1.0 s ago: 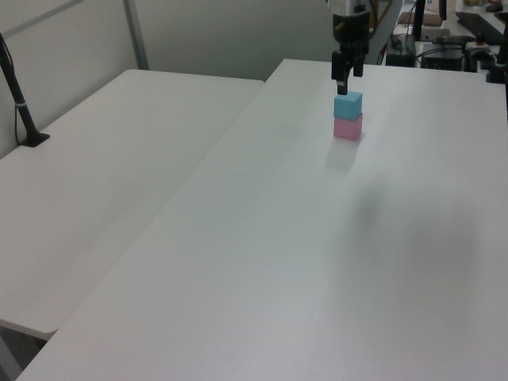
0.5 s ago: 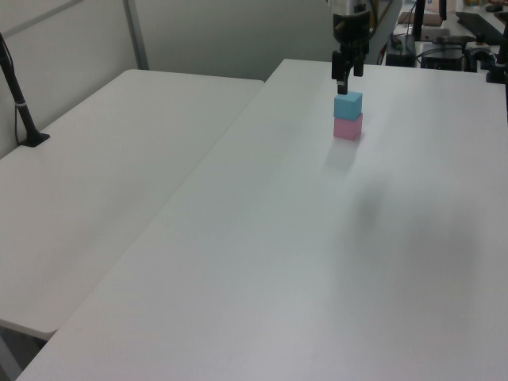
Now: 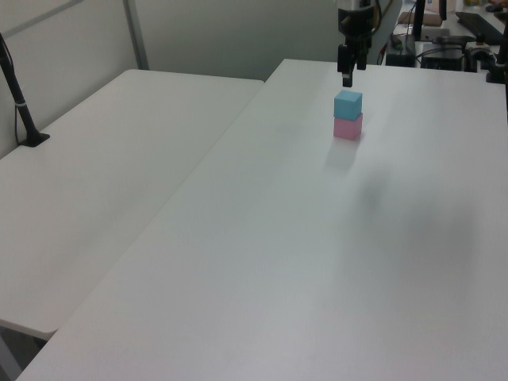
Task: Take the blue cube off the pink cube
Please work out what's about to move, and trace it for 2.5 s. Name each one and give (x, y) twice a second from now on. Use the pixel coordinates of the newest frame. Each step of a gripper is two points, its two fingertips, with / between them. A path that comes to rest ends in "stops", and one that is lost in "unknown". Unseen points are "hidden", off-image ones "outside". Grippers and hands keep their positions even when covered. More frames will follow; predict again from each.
blue cube: (348, 106) (348, 106) (348, 106) (347, 106) (335, 109) (319, 154)
gripper: (361, 71)/(348, 87) (363, 73)/(350, 88) (358, 90)/(347, 106) (355, 98)/(347, 110) (342, 101)/(336, 111) (323, 149)/(317, 160)

